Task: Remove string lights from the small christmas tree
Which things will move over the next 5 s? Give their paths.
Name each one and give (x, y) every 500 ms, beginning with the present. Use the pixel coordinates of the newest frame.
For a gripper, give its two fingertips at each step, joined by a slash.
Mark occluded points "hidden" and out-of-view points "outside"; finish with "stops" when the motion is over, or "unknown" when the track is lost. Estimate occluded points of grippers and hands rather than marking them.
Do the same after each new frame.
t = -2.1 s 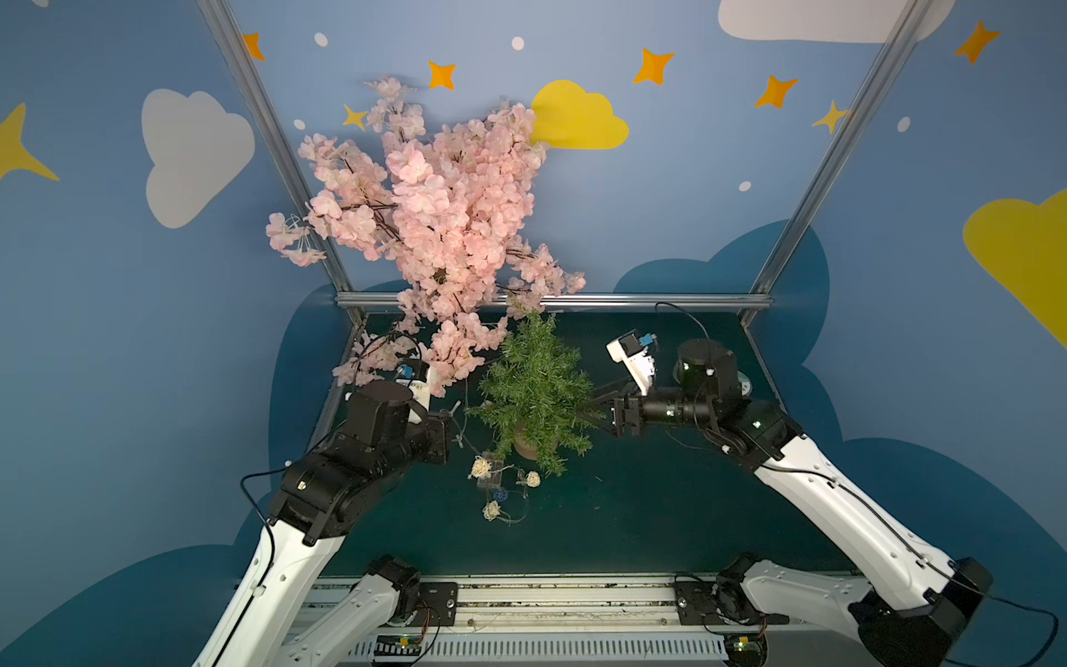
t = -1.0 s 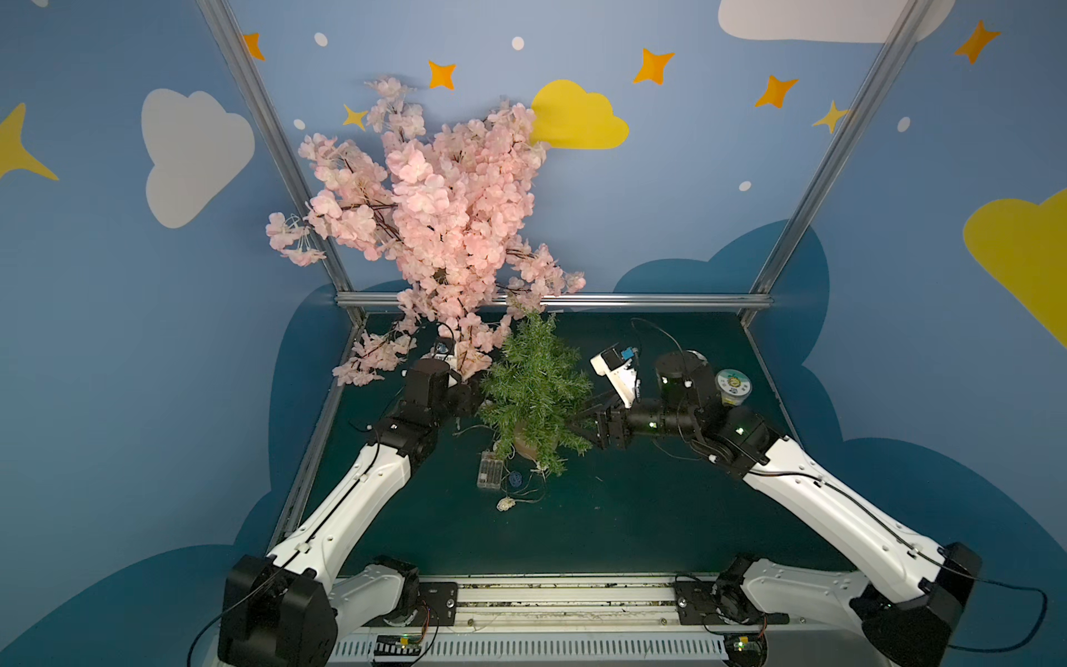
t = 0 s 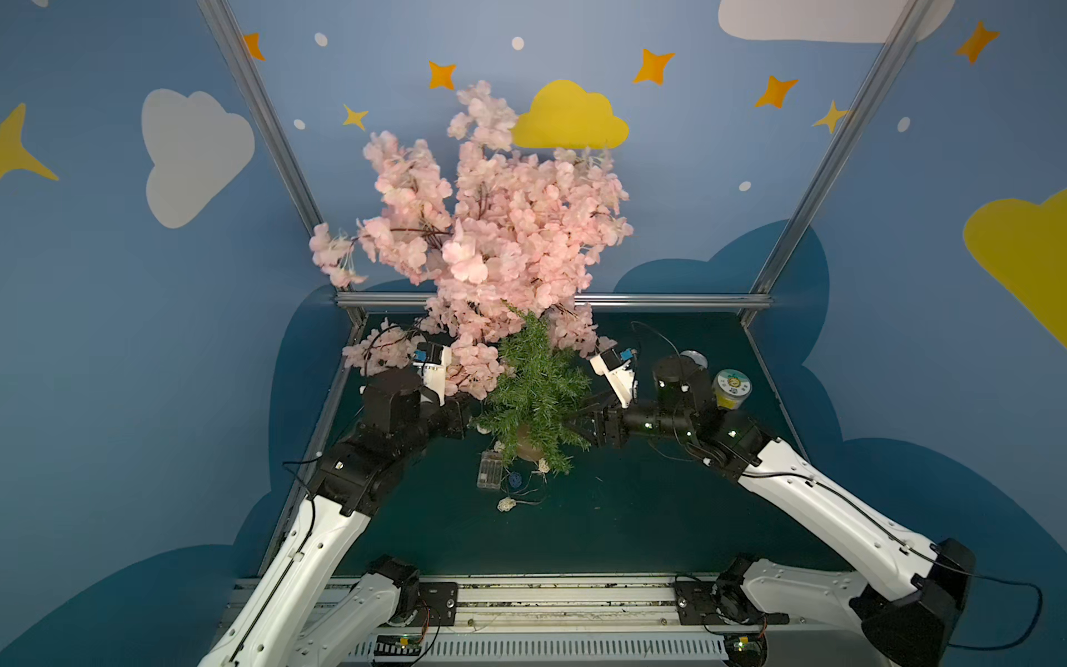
pink blossom tree: (485, 245) (473, 240) (461, 235) (448, 230) stops
left gripper: (483, 407)/(483, 414) (483, 411)/(483, 422) (483, 416)/(483, 431) (483, 420)/(483, 440) (479, 420)/(478, 439) (475, 419)/(474, 438) (470, 419)/(469, 437) (476, 423)/(475, 442) (485, 422)/(485, 440) (490, 401)/(492, 410) (485, 389)/(487, 396)
right gripper: (562, 420)/(563, 430) (563, 420)/(565, 430) (564, 419)/(566, 429) (565, 419)/(567, 429) (570, 417)/(572, 428) (575, 415)/(577, 427) (580, 414)/(582, 427) (580, 426)/(583, 438) stops

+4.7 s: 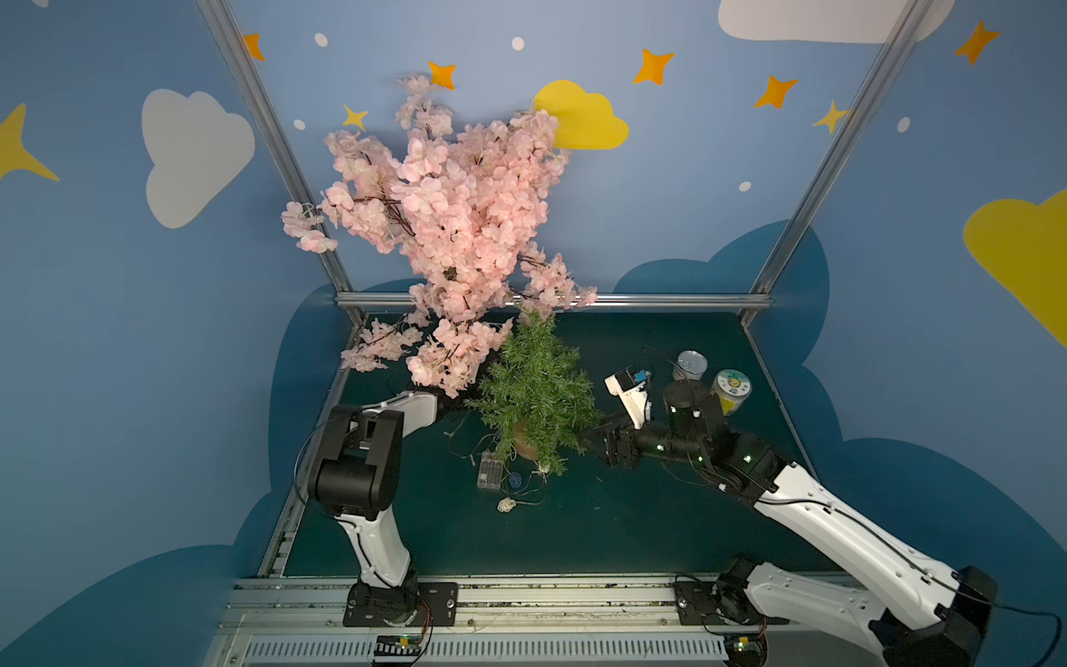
string lights with rattan balls: (507, 467) (507, 467) (507, 467) (507, 467) (510, 467) (548, 472) (583, 476) (584, 474) (568, 478) stops
small green christmas tree: (537, 394) (537, 394) (537, 394) (539, 394) (539, 394) (551, 391) (558, 394) stops
left gripper: (488, 392)/(490, 399) (483, 387)/(485, 394) (472, 399)/(473, 405) (509, 447)/(509, 455) (525, 452)/(527, 464) (586, 454)/(588, 465) (628, 469)/(630, 481) (607, 498)/(605, 510) (533, 487)/(529, 499) (554, 496)/(544, 516) (563, 498)/(552, 524)
right gripper: (575, 432)/(577, 444) (577, 432)/(579, 444) (582, 434)/(584, 445) (585, 435)/(587, 447) (589, 437)/(590, 449) (604, 437)/(608, 450) (618, 437)/(621, 450) (620, 440)/(624, 453) (621, 439)/(624, 453) (608, 446)/(611, 464) (577, 457)/(571, 478)

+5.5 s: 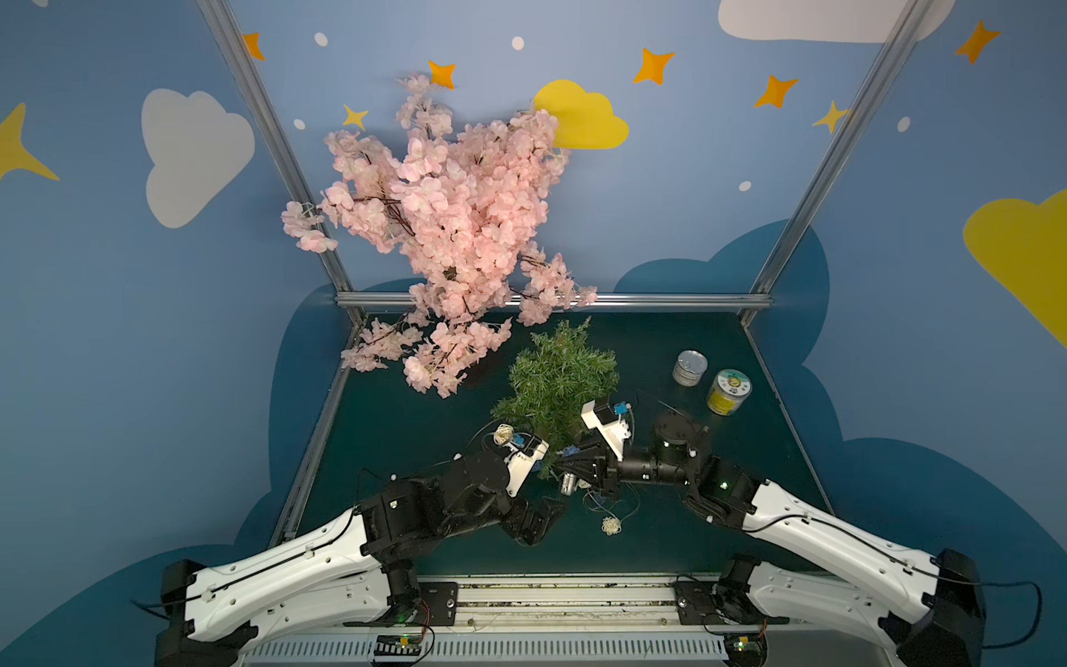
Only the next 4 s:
string lights with rattan balls: (572, 479) (573, 493) (583, 492) (609, 477) (664, 466) (649, 460) stops
left gripper: (567, 502)/(554, 529) (554, 530)/(540, 553) (544, 524)/(529, 547) (529, 495)/(517, 520) (517, 474)/(508, 500) (472, 439)/(474, 466) (447, 423)/(454, 443) (450, 422)/(456, 436) (449, 416)/(455, 431)
right gripper: (554, 460)/(555, 469) (571, 446)/(573, 453) (604, 433)/(605, 440) (654, 409)/(652, 416) (699, 369)/(698, 376) (708, 367)/(702, 386) (708, 392)/(697, 419) (687, 412)/(678, 434) (679, 404)/(674, 427)

